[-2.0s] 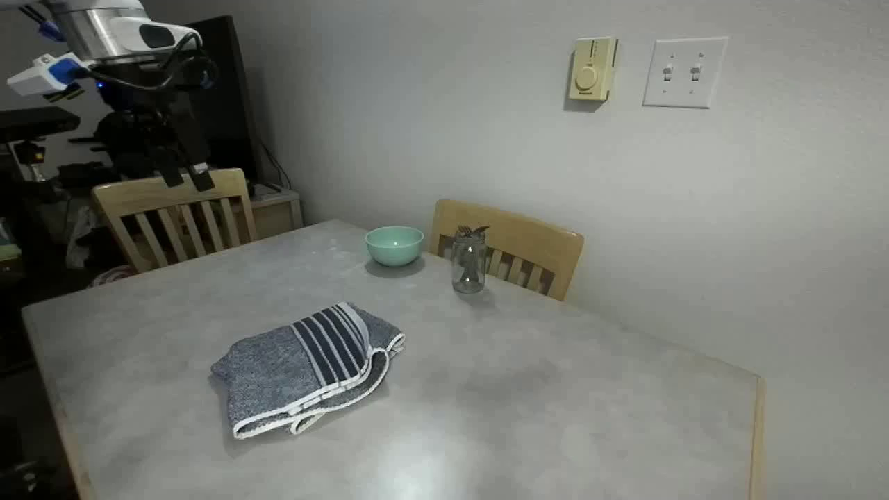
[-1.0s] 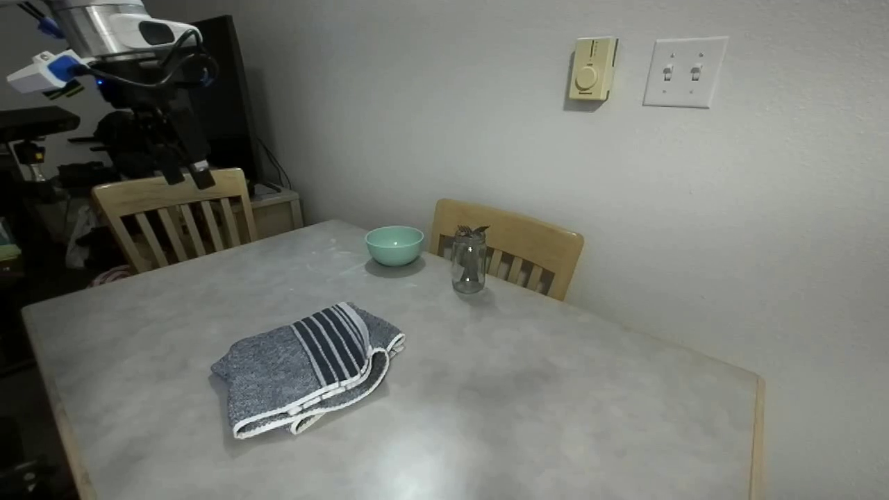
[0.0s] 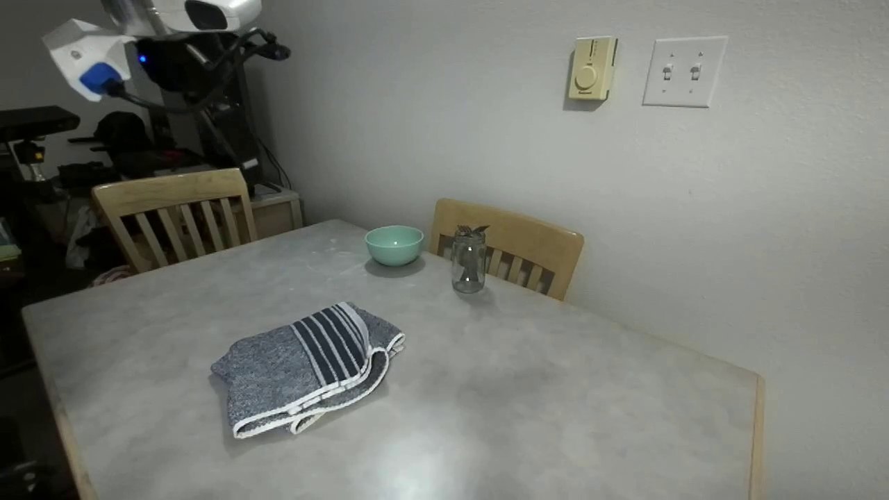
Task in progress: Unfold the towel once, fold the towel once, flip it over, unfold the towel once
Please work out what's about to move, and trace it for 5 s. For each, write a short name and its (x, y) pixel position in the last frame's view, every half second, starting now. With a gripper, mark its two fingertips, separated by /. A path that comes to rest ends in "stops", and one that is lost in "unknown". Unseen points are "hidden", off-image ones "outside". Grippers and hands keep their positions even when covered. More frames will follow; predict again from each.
gripper: (258, 179)/(230, 153) (270, 202)/(241, 164) (280, 201)/(245, 165) (314, 199)/(264, 165) (333, 224)/(286, 187) (335, 237)/(291, 200) (312, 278)/(263, 247) (344, 315)/(291, 289) (350, 322)/(297, 297) (385, 344)/(331, 326) (404, 350)/(351, 334)

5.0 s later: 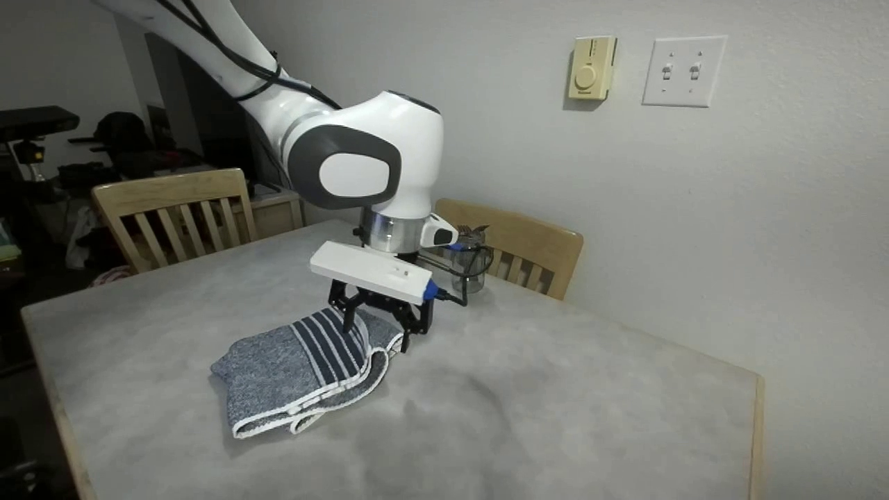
blue-gray striped towel: (306, 367) (306, 367) (306, 367) (306, 367) (304, 367) (303, 367) (303, 367) (306, 362) (308, 354) (305, 341) (303, 332)
gripper: (404, 350)/(351, 334) (414, 369)/(361, 352) (406, 371)/(356, 349) (391, 380)/(344, 352) (375, 377)/(346, 357) (372, 371)/(353, 359) (368, 364)/(365, 362) (367, 337)/(364, 335) (345, 294)/(343, 292) (310, 258)/(308, 256) (297, 231)/(295, 229)

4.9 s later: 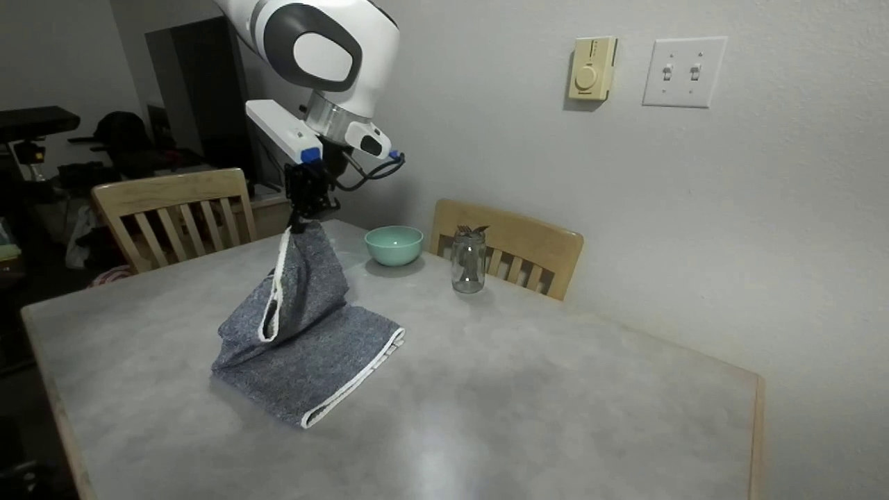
gripper: (297, 233)/(296, 230) (298, 232)/(296, 230) (301, 235)/(300, 233) (275, 221)/(275, 218) (283, 222)/(282, 219) (286, 243)/(285, 240) (274, 240)/(274, 238) (261, 244)/(257, 235) (303, 246)/(287, 226) (374, 270)/(349, 251) (353, 296)/(343, 283)

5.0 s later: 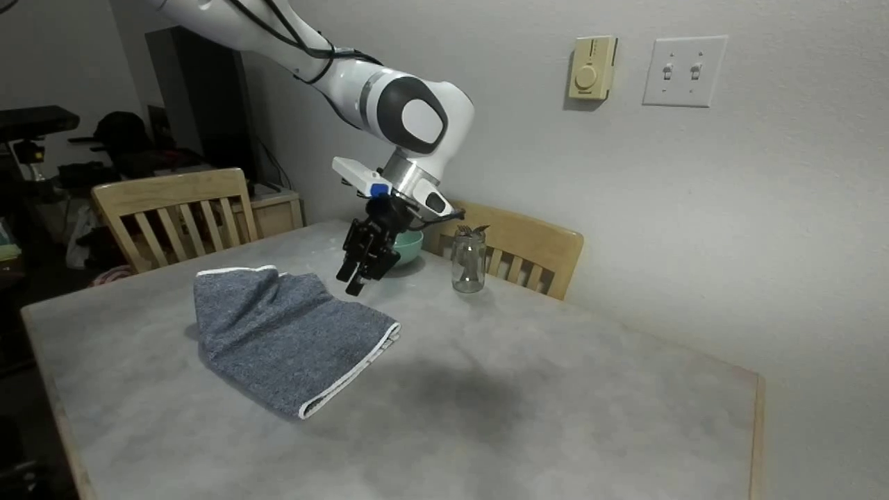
blue-gray striped towel: (288, 336) (288, 336) (288, 336) (288, 336) (288, 336) (294, 340) (325, 359) (354, 381) (360, 386) stops
gripper: (353, 296)/(343, 283) (349, 299)/(349, 298) (340, 302)/(340, 301) (345, 319)/(345, 319) (350, 330)/(349, 330) (361, 339)/(360, 339) (388, 351)/(388, 351) (422, 400)/(422, 399) (411, 381)/(400, 371) (379, 316)/(354, 295) (351, 300)/(321, 280)

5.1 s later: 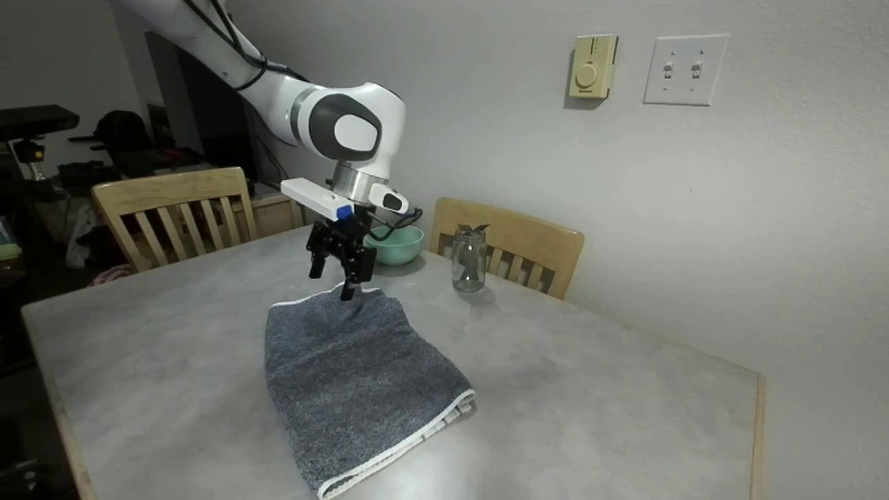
gripper: (346, 301)/(317, 281) (345, 301)/(314, 282) (345, 297)/(316, 279) (306, 293)/(283, 281) (322, 286)/(295, 280) (339, 302)/(308, 295) (333, 291)/(302, 285) (321, 282)/(293, 284) (329, 304)/(302, 306) (335, 307)/(308, 308) (353, 300)/(327, 300)

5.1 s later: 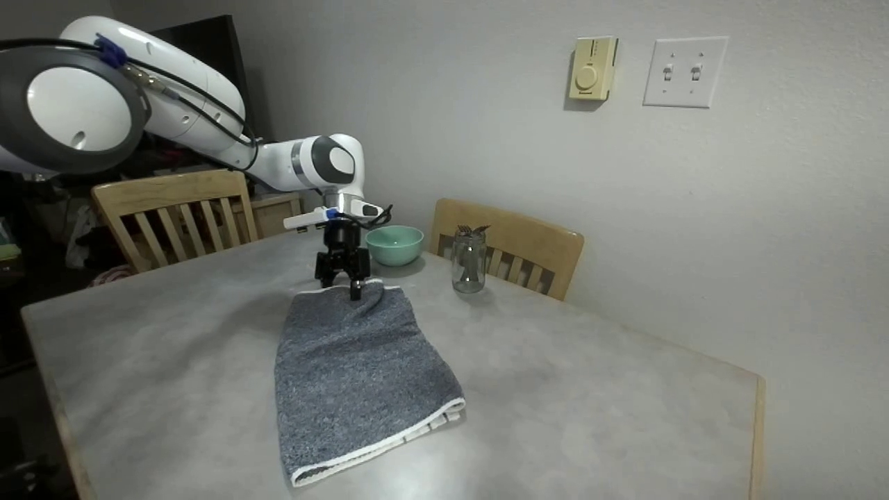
blue-gray striped towel: (360, 379) (360, 379) (360, 379) (360, 379) (360, 379) (360, 379) (361, 371) (358, 346) (356, 321) (342, 313) (340, 317)
gripper: (355, 300)/(329, 300) (349, 292)/(328, 286) (347, 284)/(340, 279) (342, 290)/(342, 287) (346, 296)/(349, 293) (349, 300)/(351, 298) (357, 297)/(356, 296) (348, 282)/(347, 282) (326, 269)/(324, 268) (302, 259)/(300, 258) (306, 262)/(304, 261)

